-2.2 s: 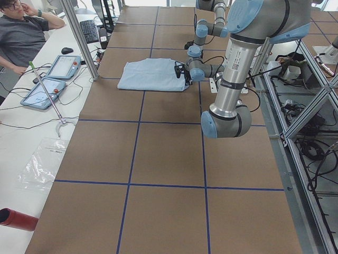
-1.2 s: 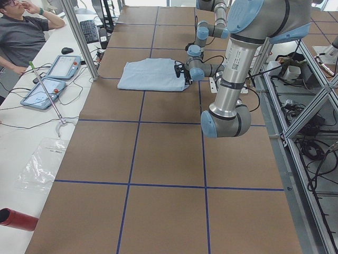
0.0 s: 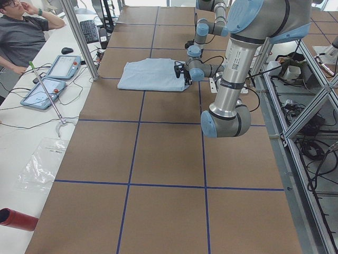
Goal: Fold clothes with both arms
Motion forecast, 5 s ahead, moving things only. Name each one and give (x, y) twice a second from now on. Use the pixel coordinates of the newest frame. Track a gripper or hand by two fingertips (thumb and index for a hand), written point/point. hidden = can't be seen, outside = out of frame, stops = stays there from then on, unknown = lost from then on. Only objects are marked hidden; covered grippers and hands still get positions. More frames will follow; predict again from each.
light blue shirt: (154, 75) (154, 75) (154, 75) (154, 75) (154, 75) (154, 75) (154, 75) (154, 75) (155, 75) (156, 74) (161, 74)
robot's left gripper: (186, 85)/(186, 85) (186, 85)/(186, 85) (186, 85)/(186, 85) (186, 85)/(186, 85) (186, 85)/(186, 85) (186, 86)/(186, 86) (185, 86)/(185, 86) (185, 86)/(185, 86) (185, 86)/(185, 85) (184, 77)/(184, 76) (190, 69)/(190, 69)
robot's right gripper: (194, 69)/(194, 69) (194, 69)/(195, 68) (191, 70)/(198, 66) (191, 72)/(197, 67) (191, 73)/(197, 68) (191, 73)/(197, 68) (192, 73)/(196, 69) (193, 72)/(194, 71) (194, 70)/(194, 70) (194, 67)/(194, 67) (197, 61)/(197, 61)

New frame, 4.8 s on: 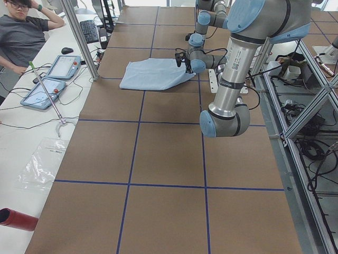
light blue shirt: (157, 74) (167, 74) (177, 74) (173, 76) (171, 76) (169, 76) (167, 76) stops
robot's left gripper: (187, 72)/(187, 72) (199, 64)/(199, 64) (209, 62)/(209, 62) (192, 71)/(192, 70) (177, 73)/(177, 73) (166, 75)/(166, 75) (158, 75)/(158, 75) (154, 79)/(154, 79) (149, 79)/(149, 79) (147, 80)/(147, 80) (146, 83)/(144, 76)
robot's right gripper: (195, 63)/(195, 63) (202, 58)/(202, 58) (209, 56)/(209, 56) (196, 57)/(196, 57) (180, 56)/(180, 56) (167, 57)/(167, 57) (158, 59)/(158, 59) (155, 62)/(155, 62) (154, 62)/(154, 62) (154, 62)/(154, 62) (151, 62)/(156, 60)

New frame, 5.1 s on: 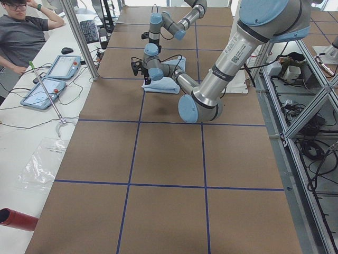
hand on the right: (27, 5)/(23, 1) (27, 5)/(23, 1) (27, 5)/(23, 1) (32, 9)/(28, 6) (38, 12)/(33, 11) (42, 15)/(37, 14) outside outside outside (34, 2)/(31, 0) (33, 3)/(30, 1)
robot's left gripper: (146, 84)/(143, 76) (143, 89)/(140, 78) (142, 92)/(142, 81) (136, 108)/(140, 97) (135, 136)/(143, 123) (133, 136)/(141, 122) (144, 155)/(150, 140) (151, 178)/(156, 160) (152, 192)/(157, 173) (151, 190)/(155, 171) (151, 190)/(154, 170)
robot's right gripper: (150, 62)/(156, 60) (149, 58)/(156, 54) (151, 36)/(154, 30) (159, 16)/(159, 10) (168, 5)/(167, 0) (169, 5)/(168, 0) (173, 4)/outside (175, 4)/(175, 1) (175, 5)/(176, 2) (176, 6)/(177, 3) (173, 4)/outside

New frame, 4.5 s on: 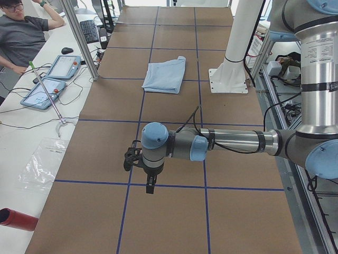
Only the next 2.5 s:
reacher stick with green handle: (49, 97) (49, 97) (49, 97) (44, 93) (26, 78) (14, 68)
hand on the left: (26, 69)/(24, 74) (25, 66)/(25, 70) (23, 63)/(26, 67) (21, 57)/(25, 62) (15, 44)/(22, 48) (11, 36)/(20, 39)
hand on the right: (34, 2)/(31, 0) (33, 3)/(30, 1) (32, 5)/(28, 1) (31, 6)/(26, 2) (28, 7)/(25, 2) (27, 7)/(23, 2)

